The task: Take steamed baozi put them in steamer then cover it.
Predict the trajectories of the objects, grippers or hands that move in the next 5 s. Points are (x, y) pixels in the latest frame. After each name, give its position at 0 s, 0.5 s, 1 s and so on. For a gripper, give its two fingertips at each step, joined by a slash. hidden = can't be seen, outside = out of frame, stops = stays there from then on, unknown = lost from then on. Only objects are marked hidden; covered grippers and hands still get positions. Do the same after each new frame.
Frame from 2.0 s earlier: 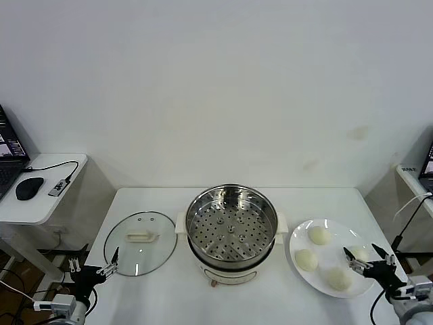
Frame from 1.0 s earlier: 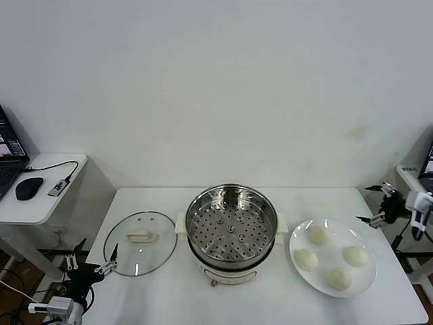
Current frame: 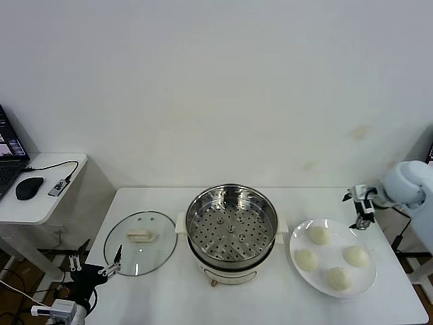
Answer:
white baozi: (319, 235) (319, 235) (319, 235) (319, 235) (320, 234) (318, 216) (292, 177) (260, 165) (243, 175) (233, 185) (228, 195)
robot's left gripper: (91, 238)/(123, 244) (90, 241)/(122, 247) (92, 242)/(123, 248) (95, 243)/(125, 249) (96, 245)/(126, 251) (97, 244)/(127, 250) (87, 243)/(119, 248) (79, 247)/(112, 251) (78, 253)/(111, 257) (79, 256)/(112, 260) (80, 258)/(113, 262)
robot's right gripper: (337, 208)/(342, 232) (322, 220)/(327, 244) (318, 223)/(322, 246) (318, 226)/(322, 247) (320, 226)/(322, 242) (317, 200)/(319, 217) (281, 163)/(285, 181) (248, 161)/(260, 176) (231, 176)/(249, 184) (222, 187)/(240, 191) (215, 200)/(233, 203)

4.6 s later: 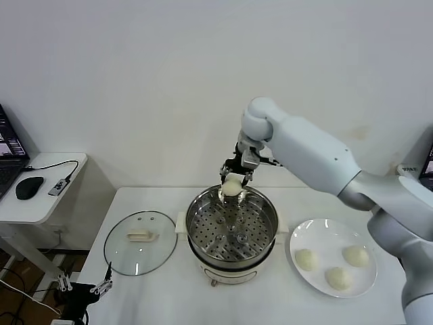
white baozi: (231, 187) (228, 197) (226, 204) stops
robot's left gripper: (79, 256)/(112, 260) (80, 258)/(113, 262) (83, 260)/(115, 264) (84, 260)/(116, 264) (88, 258)/(120, 262) (90, 256)/(122, 261) (93, 258)/(124, 262) (93, 259)/(124, 264) (95, 262)/(125, 266) stops
robot's right gripper: (221, 190)/(239, 193) (215, 202)/(233, 205) (217, 206)/(235, 209) (213, 198)/(237, 204) (245, 170)/(265, 189) (299, 185)/(309, 211) (313, 215)/(321, 240) (309, 233)/(316, 258) (305, 244)/(312, 268) (303, 250)/(310, 274) (304, 253)/(309, 270)

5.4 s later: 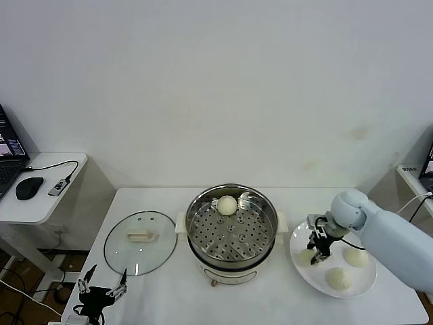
white baozi: (309, 257) (309, 222) (271, 192) (235, 198) (216, 217) (207, 227) stops
robot's left gripper: (97, 263)/(127, 267) (97, 255)/(127, 259) (90, 253)/(121, 257) (86, 250)/(118, 254) (88, 250)/(119, 254) (89, 250)/(121, 254) (90, 251)/(122, 254) (89, 255)/(121, 258) (92, 257)/(124, 260) (94, 258)/(126, 261) (96, 261)/(127, 264)
robot's right gripper: (309, 250)/(312, 262) (307, 212)/(310, 225) (262, 183)/(265, 197) (224, 199)/(228, 212) (209, 217)/(213, 230) (204, 221)/(207, 236) (207, 207)/(214, 231) (253, 193)/(262, 218) (303, 216)/(313, 243) (323, 243)/(335, 269) (333, 257)/(345, 283)

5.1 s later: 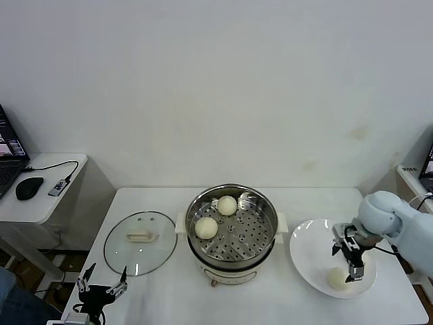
white baozi: (339, 278) (339, 278) (339, 278) (339, 278) (318, 247) (297, 216) (264, 198) (248, 208) (239, 224) (229, 240) (229, 247)
robot's left gripper: (96, 262)/(127, 265) (97, 264)/(127, 268) (98, 265)/(128, 268) (99, 265)/(129, 268) (100, 263)/(130, 266) (96, 259)/(127, 262) (92, 260)/(124, 262) (89, 257)/(121, 258) stops
robot's right gripper: (334, 258)/(345, 285) (336, 267)/(347, 293) (336, 268)/(345, 295) (337, 272)/(343, 290) (333, 252)/(338, 269) (293, 208)/(301, 224) (251, 193)/(267, 205) (224, 211)/(244, 214) (215, 231)/(234, 229) (218, 246)/(237, 243) (218, 253)/(238, 250)

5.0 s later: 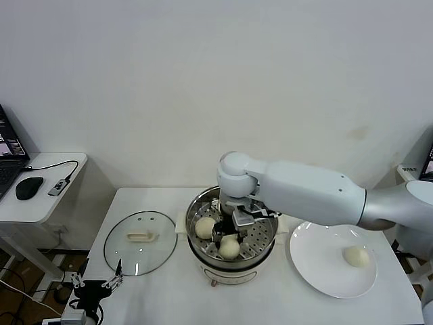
white baozi: (357, 256) (357, 256) (357, 256) (357, 256) (357, 256) (357, 256) (357, 256) (357, 255) (357, 254) (356, 252) (339, 225)
robot's left gripper: (90, 257)/(121, 258) (90, 256)/(122, 257) (96, 254)/(127, 256) (100, 256)/(131, 258) (101, 255)/(132, 258) (100, 258)/(130, 260) (100, 261)/(130, 263) (100, 263)/(130, 265) (100, 263)/(130, 265) (101, 262)/(131, 264) (98, 256)/(128, 258)
robot's right gripper: (218, 253)/(238, 250) (214, 236)/(243, 237) (248, 196)/(273, 214) (314, 202)/(326, 228) (345, 227)/(353, 252) (353, 236)/(359, 260) (355, 243)/(362, 267) (354, 245)/(362, 269) (351, 247)/(358, 268) (355, 246)/(360, 262) (336, 216)/(341, 232)

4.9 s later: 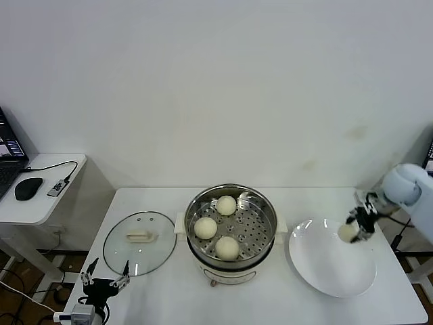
white baozi: (348, 233) (300, 195) (262, 196) (249, 207) (248, 216) (249, 218) stops
robot's left gripper: (100, 257)/(129, 260) (94, 250)/(124, 253) (93, 247)/(123, 249) (93, 246)/(123, 247) (95, 246)/(126, 248) (96, 246)/(127, 248) (95, 248)/(126, 250) (100, 248)/(130, 251) (99, 242)/(129, 244) (97, 230)/(126, 237) (115, 224)/(130, 240)
robot's right gripper: (344, 225)/(348, 241) (295, 189)/(299, 206) (259, 191)/(264, 207) (247, 203)/(252, 219) (245, 212)/(250, 227) (246, 216)/(251, 232) (250, 200)/(257, 224) (273, 170)/(271, 196) (311, 148)/(292, 168) (344, 175)/(319, 182) (362, 209)/(335, 210)

